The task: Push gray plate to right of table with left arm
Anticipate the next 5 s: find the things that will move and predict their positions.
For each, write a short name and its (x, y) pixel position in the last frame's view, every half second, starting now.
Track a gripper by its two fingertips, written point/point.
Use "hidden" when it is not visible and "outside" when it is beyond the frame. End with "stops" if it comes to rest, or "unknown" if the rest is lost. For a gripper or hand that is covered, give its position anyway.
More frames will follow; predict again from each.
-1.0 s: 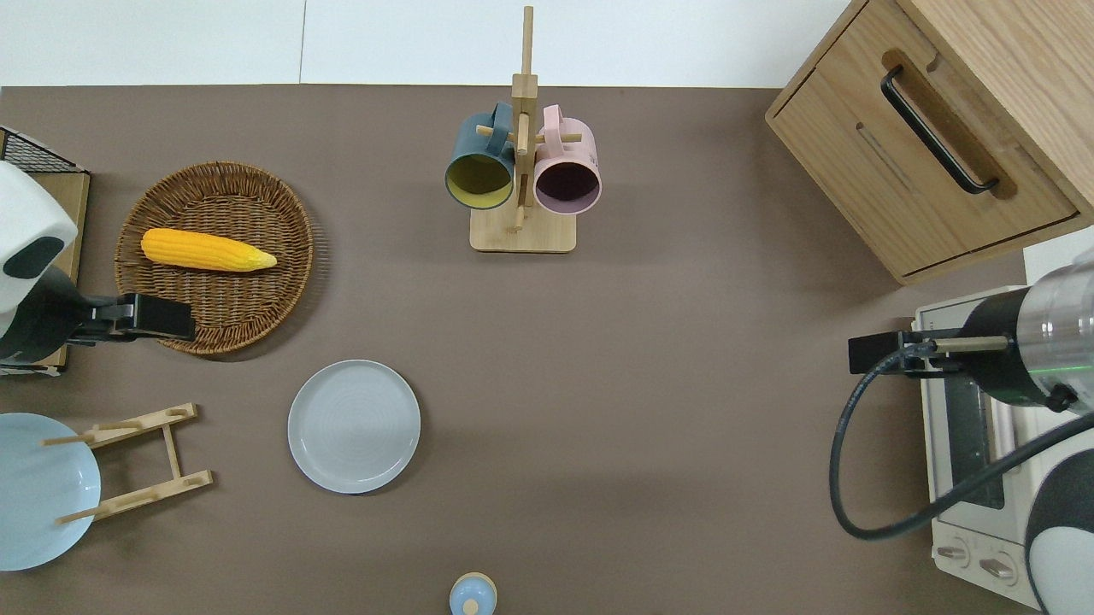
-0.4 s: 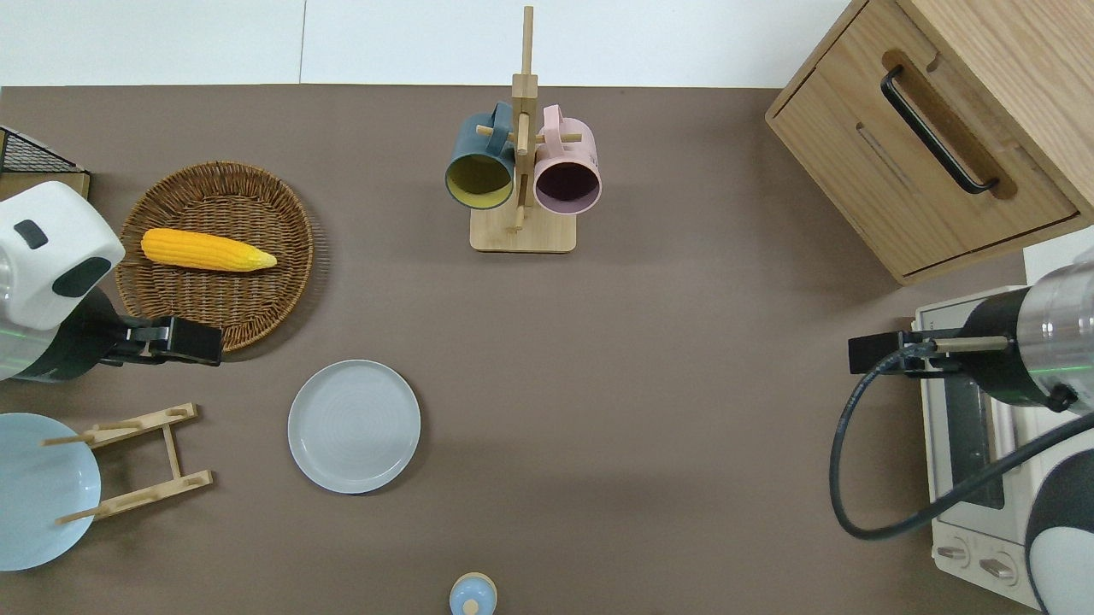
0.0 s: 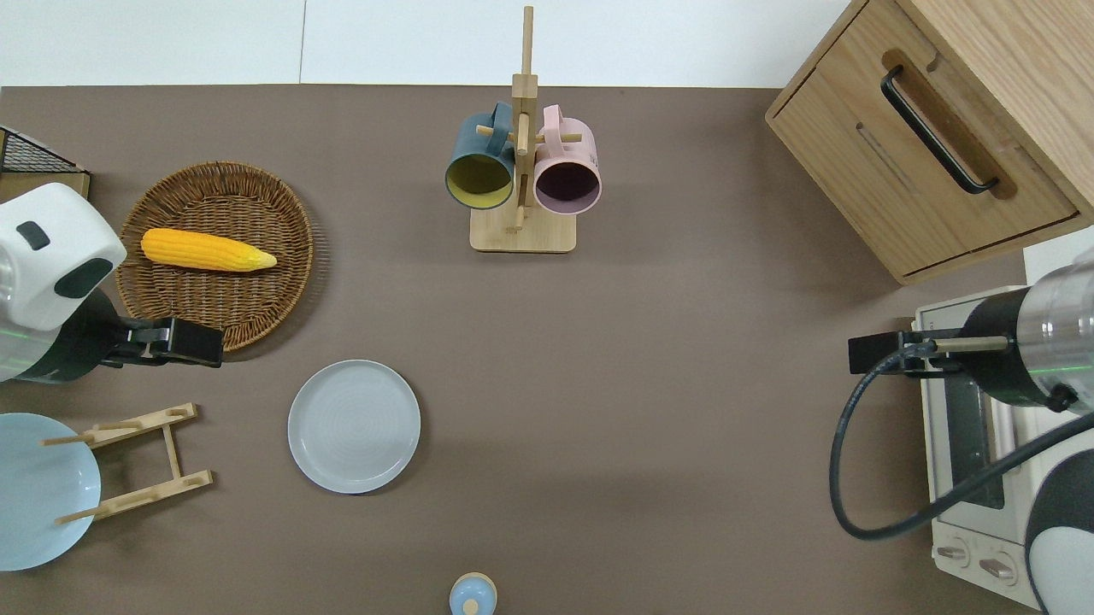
gray plate: (354, 427) (354, 427) (354, 427) (354, 427) (354, 427) (354, 427) (354, 427) (358, 427) (371, 428) (388, 430) (441, 436)
robot's left gripper: (216, 357)/(125, 358) (233, 376)/(150, 379) (263, 391)/(195, 395) (273, 411)/(213, 415) (288, 431)/(237, 437) (298, 442)/(249, 449) (313, 446)/(272, 453) (304, 447)/(298, 449) (307, 447)/(304, 447) (350, 451)/(347, 452) (413, 461)/(410, 462)

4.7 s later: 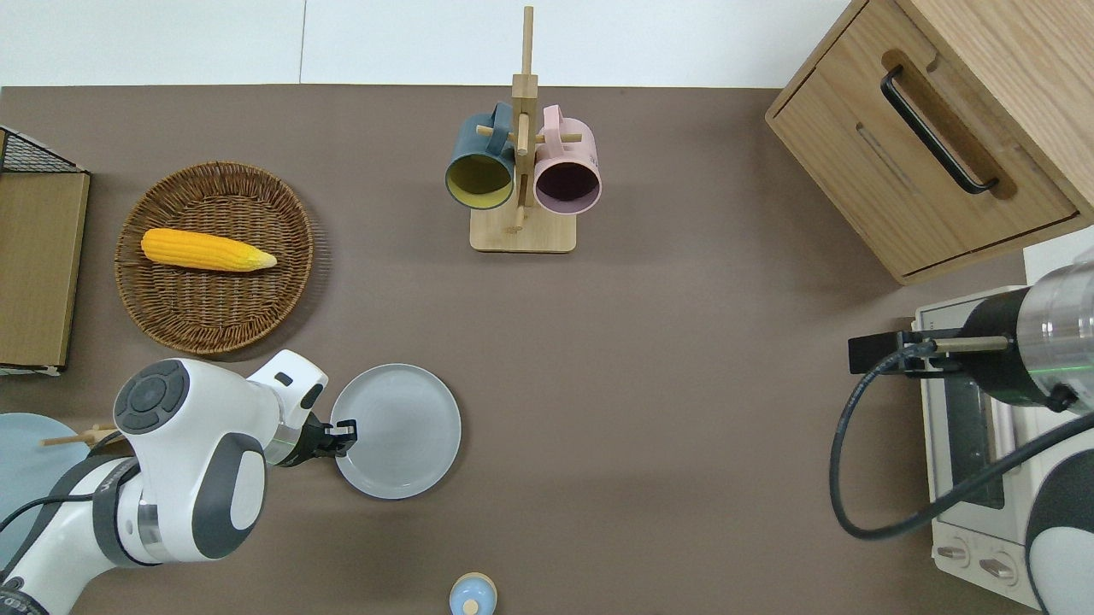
gray plate: (395, 430) (464, 438) (511, 444) (547, 450) (583, 455) (625, 450) (656, 439) stops
robot's left gripper: (368, 455)/(365, 456) (436, 465)/(433, 466) (493, 477)/(491, 478) (525, 480)/(522, 481) (563, 481)/(560, 483) (587, 473)/(585, 474) (609, 467)/(605, 469) (609, 453)/(576, 474) (531, 425)/(473, 462) (343, 372)/(275, 403) (240, 344)/(149, 358)

